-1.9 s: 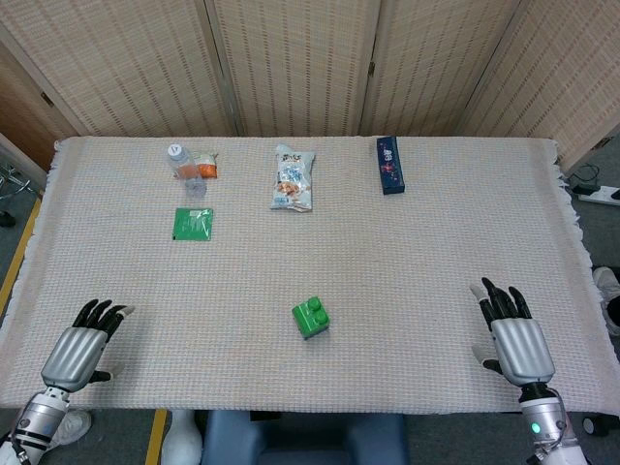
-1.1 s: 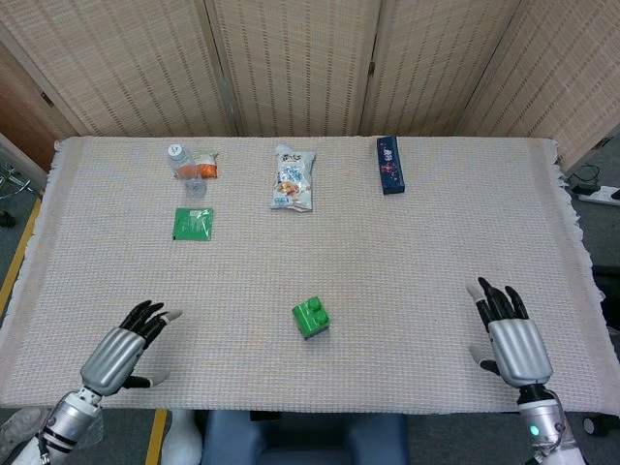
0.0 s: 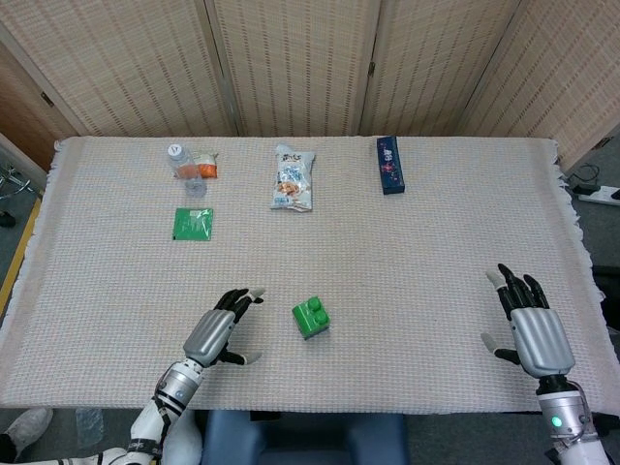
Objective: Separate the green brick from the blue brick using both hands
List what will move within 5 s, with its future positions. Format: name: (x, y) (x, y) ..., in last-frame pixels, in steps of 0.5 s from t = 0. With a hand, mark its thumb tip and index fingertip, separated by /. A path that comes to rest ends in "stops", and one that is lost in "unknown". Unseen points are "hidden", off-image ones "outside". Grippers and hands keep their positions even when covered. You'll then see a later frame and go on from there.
green brick: (311, 317) (311, 317) (311, 317) (311, 317) (311, 317) (311, 316) (309, 314) (300, 307) (292, 302) (269, 287) (265, 281)
blue brick: (312, 324) (312, 324) (312, 324) (312, 324) (312, 324) (313, 323) (311, 321) (302, 312) (297, 309) (277, 295) (274, 291)
left hand: (262, 354)/(265, 290) (293, 351)/(295, 287) (304, 341)/(303, 281) (310, 340)/(309, 280) (315, 337)/(313, 278) (316, 335)/(313, 279) (314, 332)/(311, 280) (305, 326)/(303, 288) (297, 322)/(293, 282) (275, 307)/(269, 264) (270, 302)/(265, 259)
right hand: (482, 333)/(486, 272) (494, 328)/(503, 264) (503, 324)/(513, 261) (506, 324)/(518, 260) (506, 325)/(518, 260) (505, 324)/(516, 260) (504, 324)/(514, 260) (501, 325)/(511, 262) (484, 327)/(488, 264) (443, 323)/(444, 259) (382, 306)/(381, 249)

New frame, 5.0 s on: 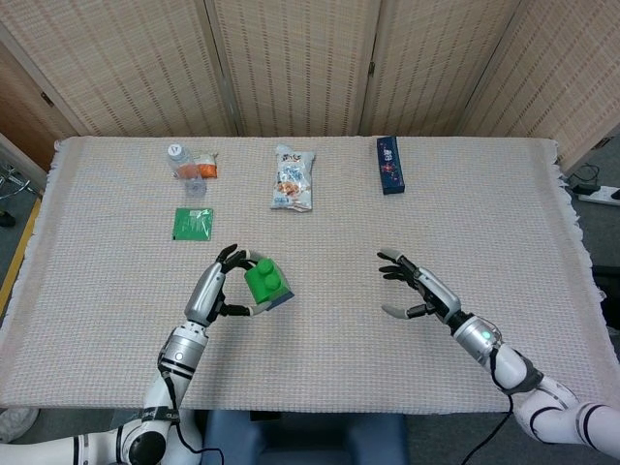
green brick: (265, 281) (263, 268) (260, 266) (260, 268) (263, 271) (267, 272) (269, 273) (270, 272) (271, 269) (275, 262) (264, 247)
blue brick: (274, 291) (272, 281) (269, 278) (269, 280) (272, 284) (274, 285) (272, 284) (272, 281) (273, 278) (274, 278) (283, 275)
left hand: (270, 302)/(265, 259) (268, 290)/(263, 247) (266, 286)/(259, 244) (265, 289)/(259, 245) (268, 292)/(262, 248) (270, 293)/(265, 250) (272, 293)/(269, 252) (273, 292)/(271, 251) (273, 290)/(271, 250) (276, 283)/(274, 241) (267, 267)/(263, 228)
right hand: (382, 306)/(381, 249) (329, 299)/(324, 251) (295, 299)/(290, 251) (285, 300)/(277, 250) (282, 303)/(271, 251) (277, 304)/(270, 254) (272, 301)/(272, 257) (270, 297)/(274, 257) (270, 294)/(276, 256) (273, 295)/(277, 257) (283, 293)/(286, 253)

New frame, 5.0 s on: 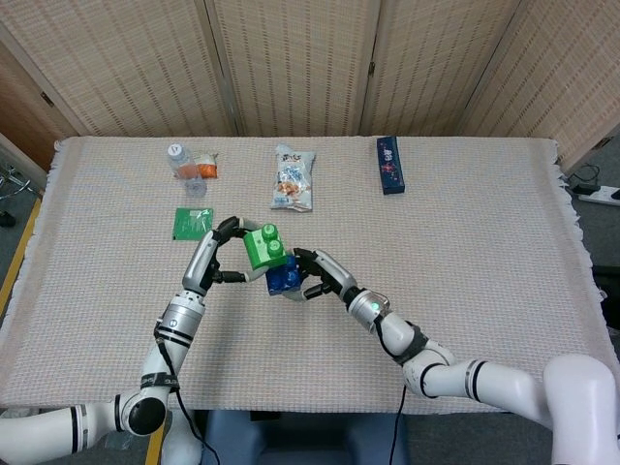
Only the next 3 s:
green brick: (264, 247) (247, 260) (238, 284) (244, 299) (248, 309) (246, 306) (245, 304)
blue brick: (283, 275) (322, 279) (368, 285) (393, 288) (390, 299) (396, 302) (400, 304)
left hand: (267, 267)/(263, 228) (250, 279)/(246, 241) (241, 302)/(238, 265) (245, 316)/(242, 282) (248, 324)/(243, 265) (226, 328)/(229, 266) (213, 330)/(221, 266)
right hand: (283, 293)/(286, 253) (323, 296)/(322, 259) (369, 302)/(366, 266) (391, 306)/(393, 270) (393, 316)/(389, 269) (414, 311)/(405, 256) (426, 308)/(414, 248)

